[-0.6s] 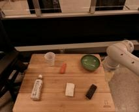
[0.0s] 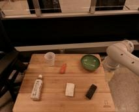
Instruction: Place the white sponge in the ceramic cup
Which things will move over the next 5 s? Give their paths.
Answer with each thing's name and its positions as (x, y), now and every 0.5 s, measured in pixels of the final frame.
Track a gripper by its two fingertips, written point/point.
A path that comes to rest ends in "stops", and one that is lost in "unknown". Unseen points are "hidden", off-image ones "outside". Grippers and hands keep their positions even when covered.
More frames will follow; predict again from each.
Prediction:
robot gripper: (102, 65)/(107, 81) (99, 66)/(105, 82) (96, 67)/(103, 83) (93, 68)/(101, 84) (90, 69)/(98, 85) (87, 70)/(96, 86) (85, 71)/(94, 86) (82, 73)/(92, 87) (79, 74)/(89, 88) (76, 75)/(87, 89) (75, 76)/(87, 89)

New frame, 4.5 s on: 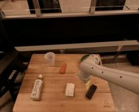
robot gripper: (76, 75)/(87, 89) (75, 76)/(87, 89) (74, 77)/(86, 89) (73, 78)/(86, 89) (72, 79)/(85, 89) (71, 80)/(85, 89) (70, 80)/(84, 89) (69, 81)/(84, 89) (69, 82)/(83, 89) (68, 83)/(83, 89) (67, 84)/(82, 90)

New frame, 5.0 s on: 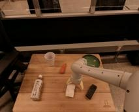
white sponge: (71, 91) (71, 90) (71, 90) (71, 90) (71, 89) (71, 89) (71, 89) (71, 89) stops
robot gripper: (67, 84)/(82, 90) (66, 84)/(82, 89) (66, 85)/(81, 89) (66, 85)/(81, 89) (65, 85)/(81, 89) (65, 85)/(81, 88) (65, 86)/(80, 88) (65, 86)/(80, 88) (64, 86)/(80, 88) stops

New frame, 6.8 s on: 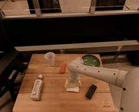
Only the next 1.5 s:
white sponge: (73, 88) (73, 87) (73, 84) (74, 77)
robot gripper: (65, 88)/(80, 88) (66, 87)/(80, 87) (66, 83)/(80, 84) (67, 77)/(81, 77)

